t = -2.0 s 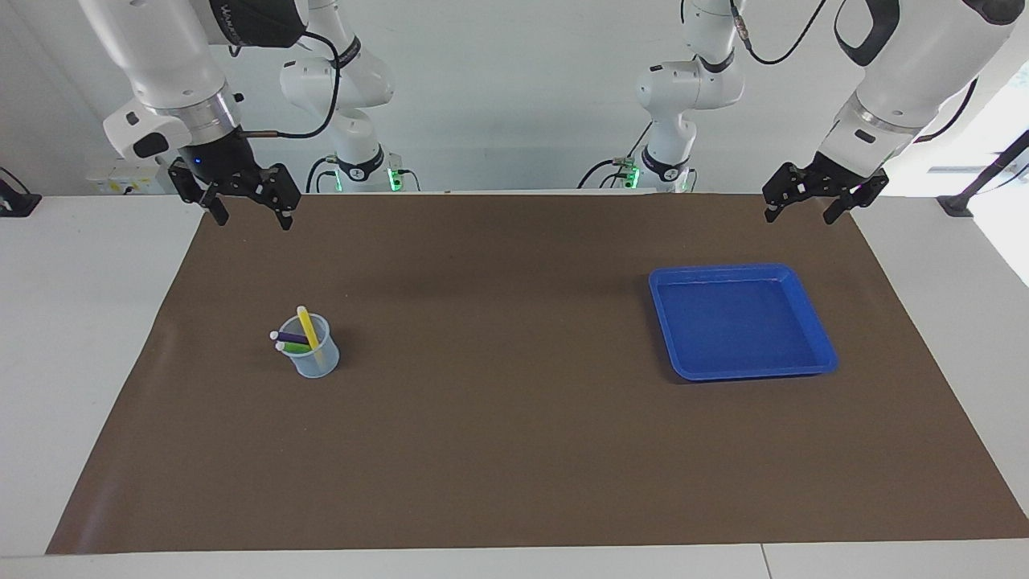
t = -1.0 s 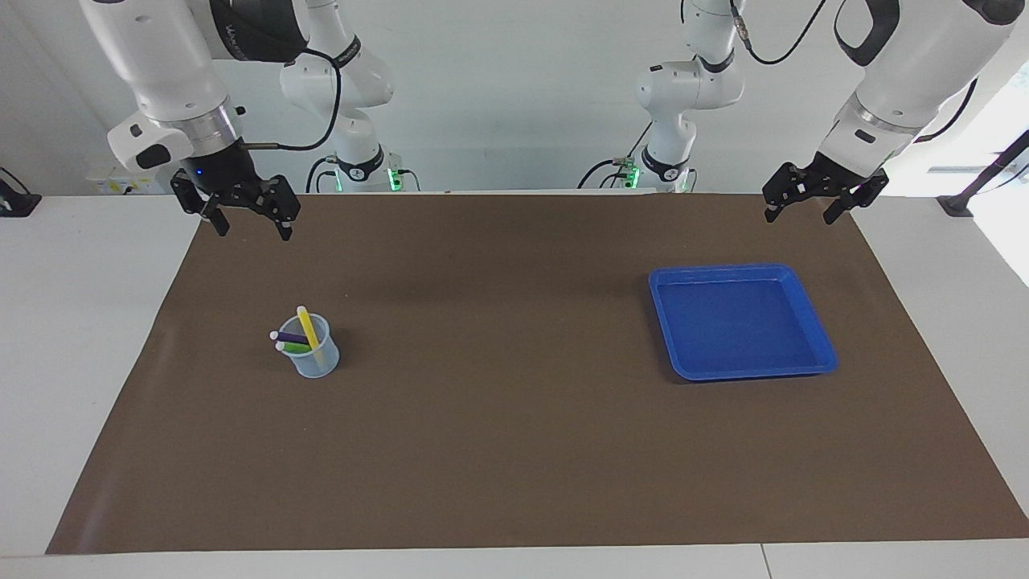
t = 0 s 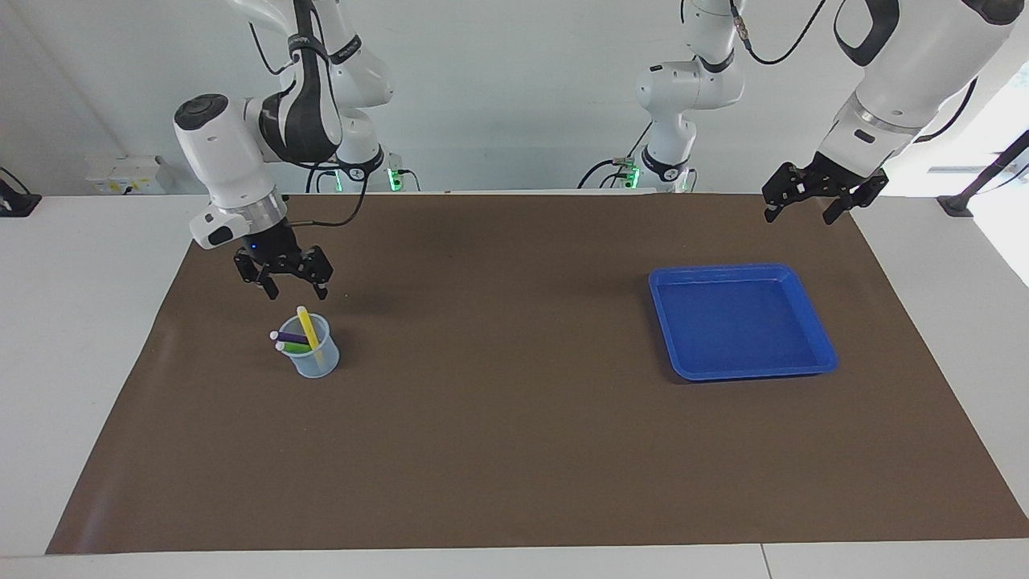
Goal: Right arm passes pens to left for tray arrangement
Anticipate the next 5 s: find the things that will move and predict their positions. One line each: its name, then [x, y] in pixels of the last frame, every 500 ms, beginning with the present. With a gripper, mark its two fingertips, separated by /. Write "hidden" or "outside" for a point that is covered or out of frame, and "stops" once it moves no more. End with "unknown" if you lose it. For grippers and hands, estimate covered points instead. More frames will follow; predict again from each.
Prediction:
yellow pen: [312, 336] [312, 336] [312, 338] [311, 328] [307, 284] [384, 252] [489, 228] [545, 211] [560, 201] [575, 191] [577, 190]
robot's left gripper: [773, 217]/[827, 218] [773, 217]/[827, 218] [766, 218]/[817, 216] [737, 239]/[764, 221] [716, 248]/[714, 218] [681, 244]/[669, 207] [637, 244]/[628, 203] [601, 245]/[597, 209] [589, 241]/[588, 208] [595, 223]/[595, 189] [580, 216]/[583, 185]
robot's right gripper: [277, 297]/[323, 298] [290, 313]/[327, 312] [302, 319]/[310, 319] [298, 315]/[307, 314] [288, 254]/[297, 253] [368, 225]/[376, 224] [476, 196]/[484, 194] [530, 179]/[538, 177] [554, 164]/[563, 162] stops

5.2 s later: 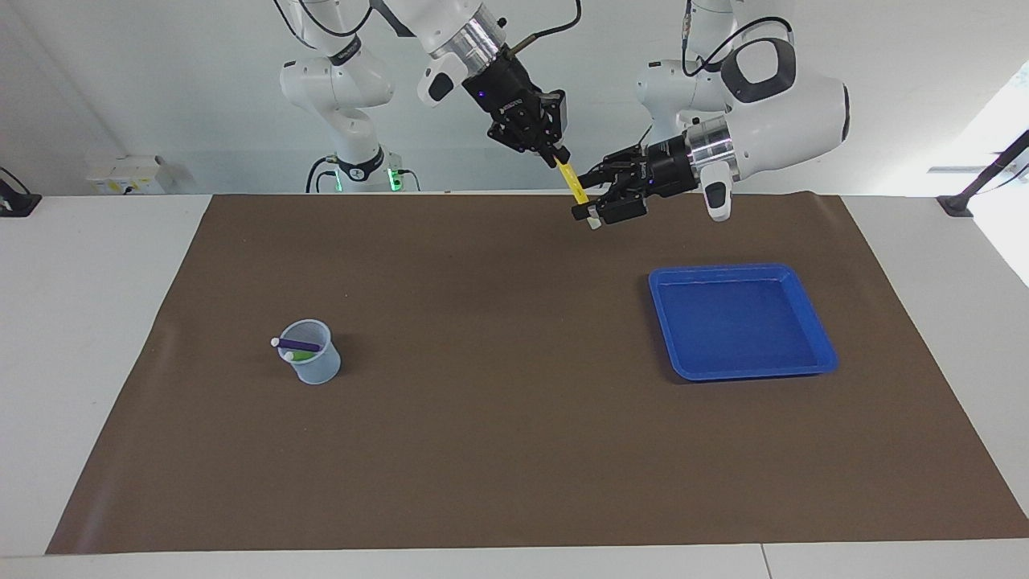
yellow pen: [577, 190] [577, 189] [578, 188] [579, 188] [589, 195] [620, 216] [681, 266] [717, 308] [715, 323] [707, 322] [703, 324]
robot's left gripper: [577, 214]/[581, 186] [571, 209]/[574, 191] [572, 199]/[573, 192] [572, 198]/[573, 192] [575, 198]/[576, 192] [610, 225]/[614, 222] [685, 269]/[692, 268] [718, 323]/[726, 323] [711, 329]/[719, 328] [703, 329]/[711, 328] [699, 329]/[712, 327]
robot's right gripper: [557, 163]/[566, 160] [557, 163]/[566, 161] [556, 164]/[565, 162] [554, 165]/[567, 161] [500, 190]/[547, 177] [375, 238]/[427, 229] [285, 287]/[338, 282] [273, 342]/[315, 339] [280, 359]/[317, 356] [288, 359]/[312, 358] [286, 351]/[296, 350]

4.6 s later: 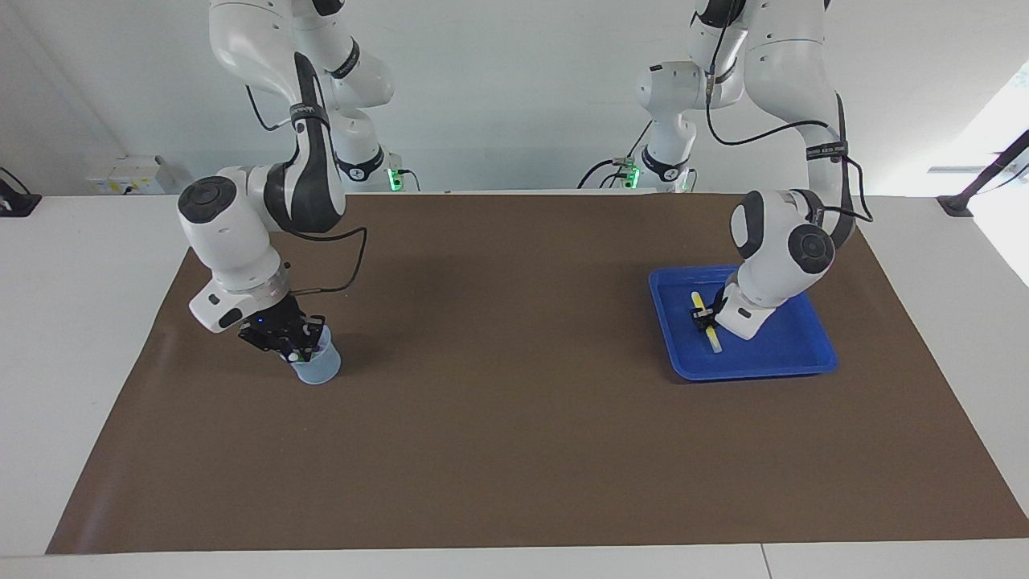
green pen: [306, 355] [298, 342] [303, 306] [401, 286] [495, 262] [551, 249] [569, 242] stops
robot's left gripper: [702, 329]/[710, 328] [697, 329]/[715, 326] [690, 330]/[728, 323] [703, 315]/[742, 307] [709, 292]/[741, 274] [699, 249]/[703, 212] [638, 226]/[616, 185] [612, 230]/[582, 193] [608, 256]/[574, 223] [607, 263]/[574, 230] [594, 262]/[570, 236]
robot's right gripper: [291, 359]/[308, 358] [282, 346]/[292, 345] [275, 301]/[286, 300] [377, 285]/[384, 285] [478, 256]/[485, 258] [531, 244]/[537, 248] [551, 236]/[557, 240] stops

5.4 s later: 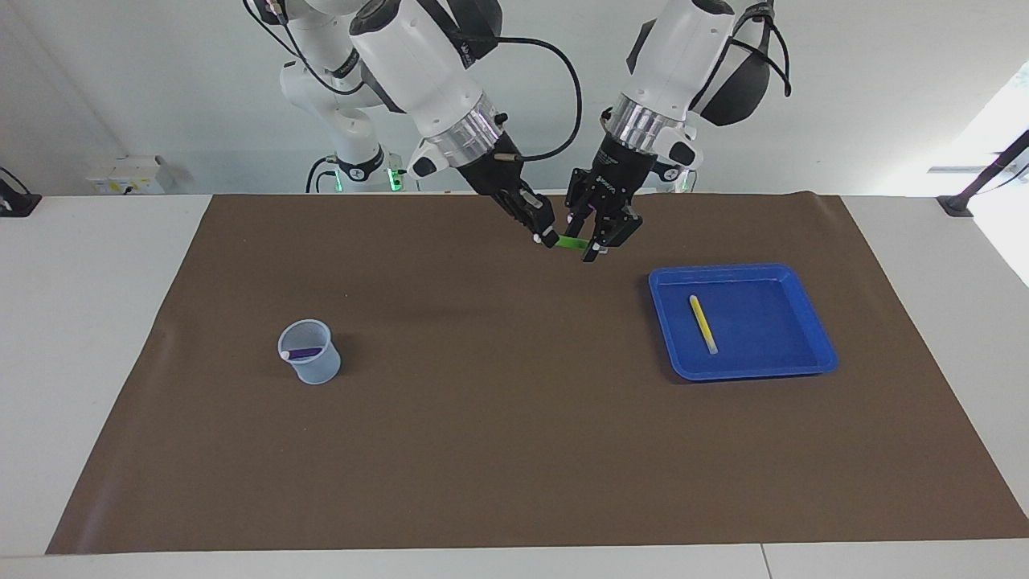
green pen: [571, 243] [569, 243] [571, 243] [592, 251] [660, 271] [726, 291] [750, 315] [752, 325] [750, 327] stops
purple pen: [306, 352] [306, 352] [306, 352] [306, 352] [306, 352] [306, 352] [306, 352] [306, 353] [306, 352] [308, 329] [347, 290]
robot's left gripper: [589, 260]/[571, 241] [581, 255]/[576, 249] [582, 256]/[577, 249] [596, 261]/[590, 255] [669, 286]/[667, 280] [729, 303]/[731, 299] [754, 330]/[761, 328] [753, 337]/[760, 336] [748, 339]/[755, 338] [741, 340]/[761, 337] [737, 335]/[774, 329]
robot's right gripper: [547, 240]/[553, 243] [547, 240]/[553, 243] [544, 239]/[556, 244] [464, 259]/[505, 271] [346, 299]/[388, 309] [278, 330]/[318, 341] [272, 353]/[305, 361] [278, 357]/[307, 364] [288, 365]/[296, 367] [276, 337]/[284, 339] [325, 297]/[334, 298]

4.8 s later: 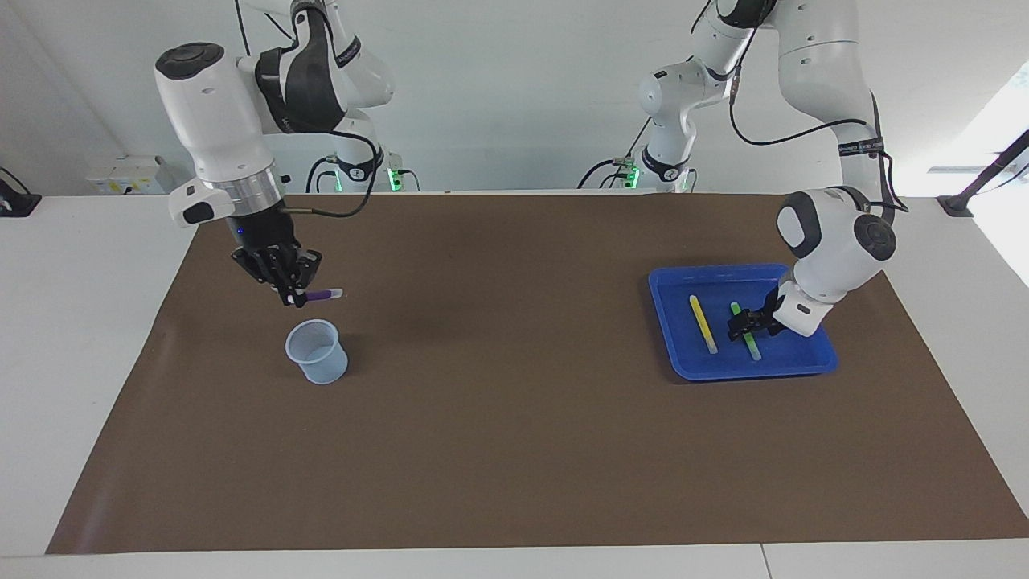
purple pen: [314, 294] [425, 281] [510, 262] [557, 245] [566, 241] [571, 238] [575, 235] stops
robot's left gripper: [736, 338]/[772, 333] [750, 312]/[791, 308] [741, 275]/[779, 265] [708, 241]/[718, 210] [645, 217]/[629, 178] [605, 221]/[580, 185] [597, 244]/[569, 212] [593, 247]/[567, 216] [583, 246]/[569, 228] [582, 243]/[577, 238] [583, 244]/[578, 239]
robot's right gripper: [294, 302]/[303, 303] [396, 288]/[402, 290] [485, 266]/[490, 270] [525, 250]/[529, 255] [545, 240]/[551, 244] stops

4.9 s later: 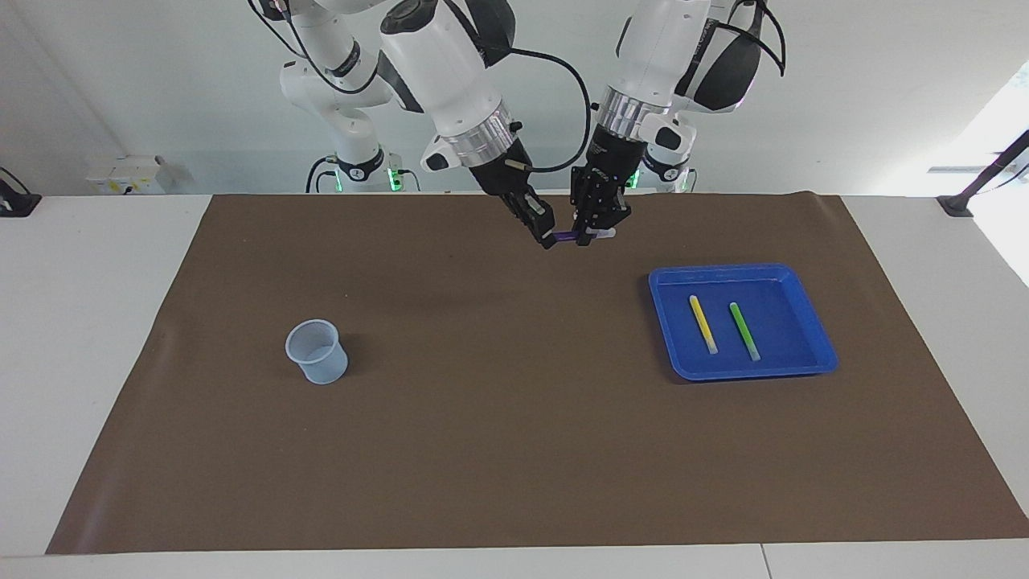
purple pen: [579, 235] [588, 239] [666, 269] [720, 290] [765, 306] [780, 311] [779, 313] [778, 317] [785, 317] stops
robot's left gripper: [583, 244]/[578, 238] [592, 247]/[587, 242] [673, 279]/[669, 273] [721, 299]/[722, 293] [767, 313]/[772, 310] [783, 316]/[789, 315] [779, 318]/[786, 317] [770, 320]/[788, 317] [763, 319]/[801, 313] [765, 320]/[803, 314] [771, 318]/[814, 313]
robot's right gripper: [544, 241]/[551, 245] [487, 252]/[522, 268] [366, 281]/[411, 293] [232, 272]/[286, 280] [201, 229]/[258, 235] [210, 223]/[267, 229] [216, 223]/[275, 228] stops

